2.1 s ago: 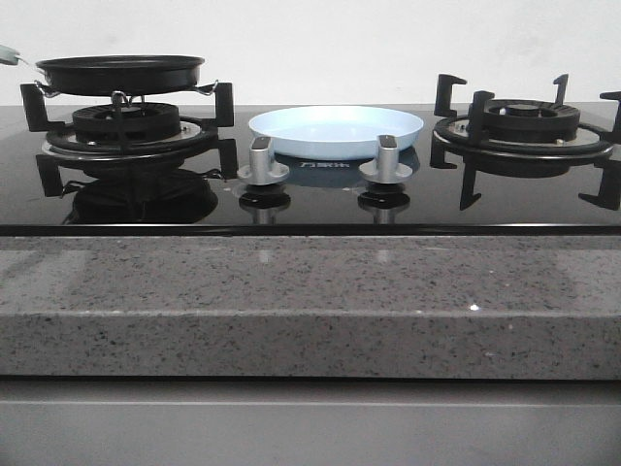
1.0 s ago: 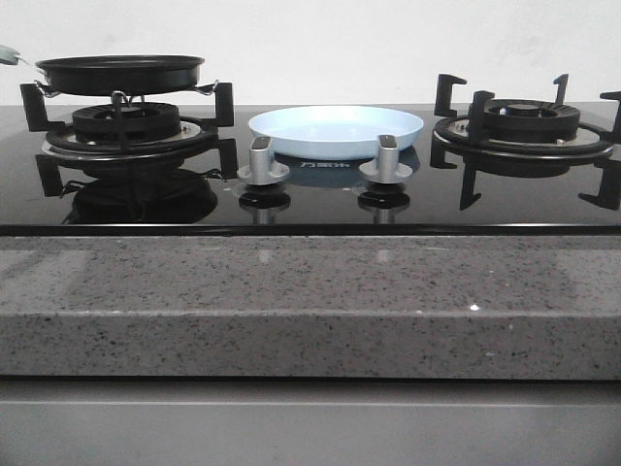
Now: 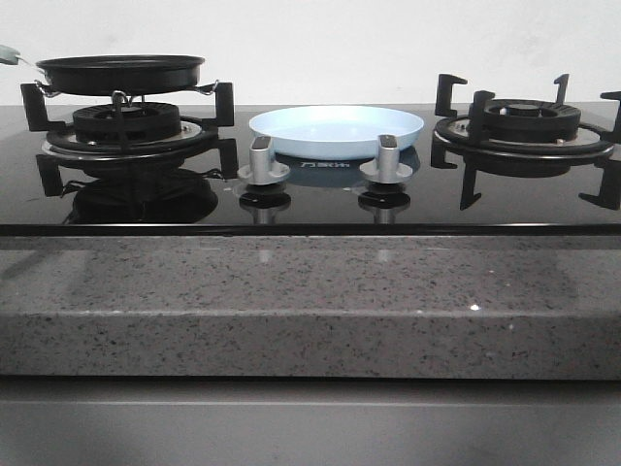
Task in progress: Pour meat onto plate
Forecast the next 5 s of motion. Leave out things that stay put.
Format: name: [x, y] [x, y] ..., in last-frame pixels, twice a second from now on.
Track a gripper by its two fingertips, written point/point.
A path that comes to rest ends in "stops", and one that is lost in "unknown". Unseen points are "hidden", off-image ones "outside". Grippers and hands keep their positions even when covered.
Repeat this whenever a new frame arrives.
robot's right gripper: outside outside outside outside outside [434, 33]/[471, 38] [402, 84]/[432, 87] [393, 116]/[422, 118] [394, 126]/[423, 128] [397, 128]/[405, 129] [395, 126]/[397, 126]

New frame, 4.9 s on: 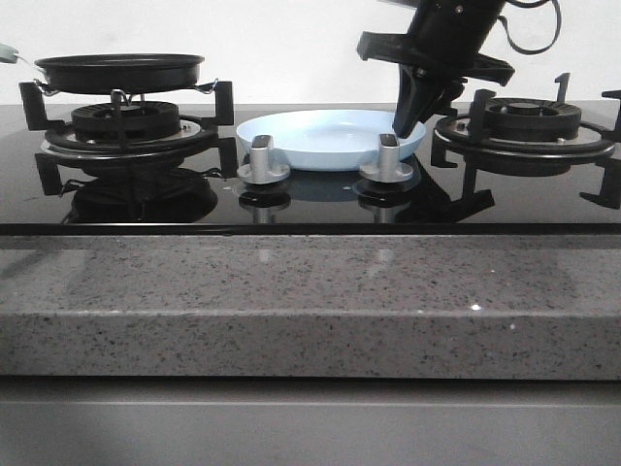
light blue plate: [331, 139] [330, 74] [336, 62] [373, 107] [394, 134] stops
robot's right gripper: [396, 126]/[398, 127] [403, 48]/[406, 49] [420, 14]/[423, 15] [486, 77]/[490, 78] [493, 87]/[497, 88] stops

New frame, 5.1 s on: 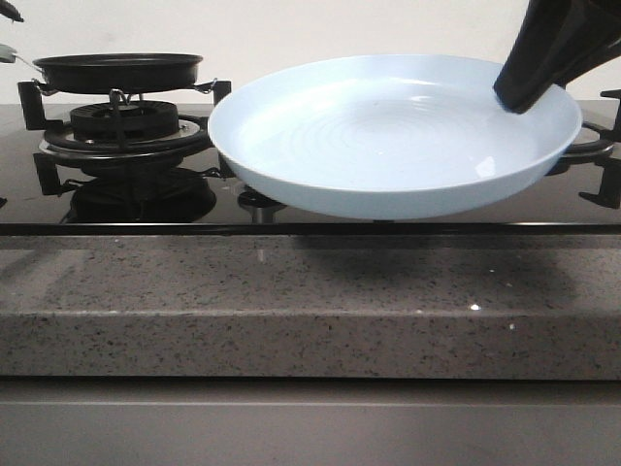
black frying pan: [119, 74] [119, 74] [127, 49] [152, 9] [232, 1] [301, 3] [325, 0] [339, 0] [338, 0] [341, 0] [343, 0]
brown meat slices: hidden hidden [127, 48] [135, 11] hidden [311, 15] [326, 34] [351, 95] [353, 113] [353, 141] [354, 143]

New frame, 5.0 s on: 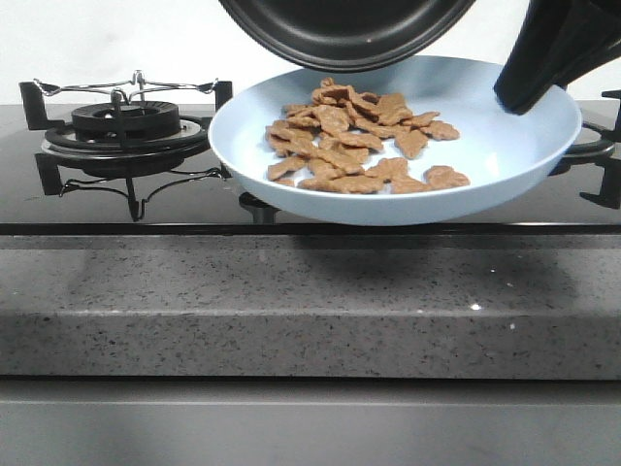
light blue plate: [395, 140] [396, 141] [396, 141] [396, 142] [396, 143] [396, 143] [396, 143] [396, 143] [396, 143] [383, 132] [362, 114]
black frying pan: [344, 0] [253, 0] [155, 25] [128, 63] [117, 64] [115, 68] [115, 72] stops
brown meat slices: [354, 143] [354, 143] [354, 143] [354, 144] [355, 145] [355, 145] [355, 145] [355, 145] [355, 145] [347, 133] [332, 115]
robot's right gripper: [493, 88]/[497, 89] [494, 89]/[497, 90] [494, 89]/[497, 90] [494, 90]/[498, 91] [494, 90]/[498, 91] [494, 90]/[498, 91] [494, 90]/[498, 91] [494, 90]/[498, 91] [494, 90]/[498, 91] [493, 87]/[496, 88] outside

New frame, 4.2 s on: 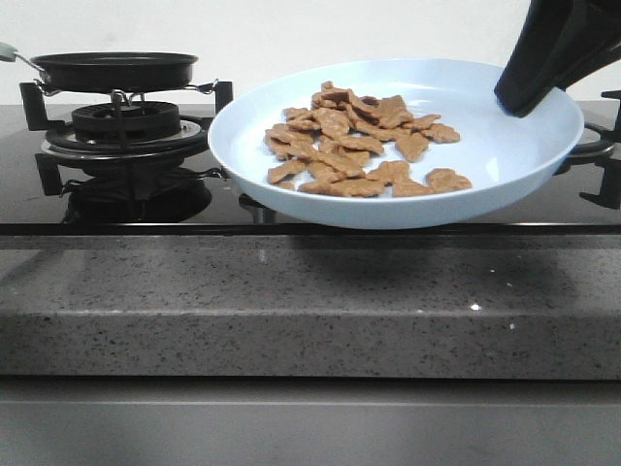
light blue plate: [396, 143] [375, 125] [353, 107] [332, 88] [328, 116] [324, 139] stops
brown meat slices: [355, 145] [341, 126] [327, 107] [312, 88] [311, 115] [310, 136] stops
robot's right gripper: [494, 90]/[498, 91] [486, 56]/[490, 57] outside [405, 64]/[407, 65] [392, 112]/[399, 114] [407, 41]/[446, 51] outside outside outside outside outside

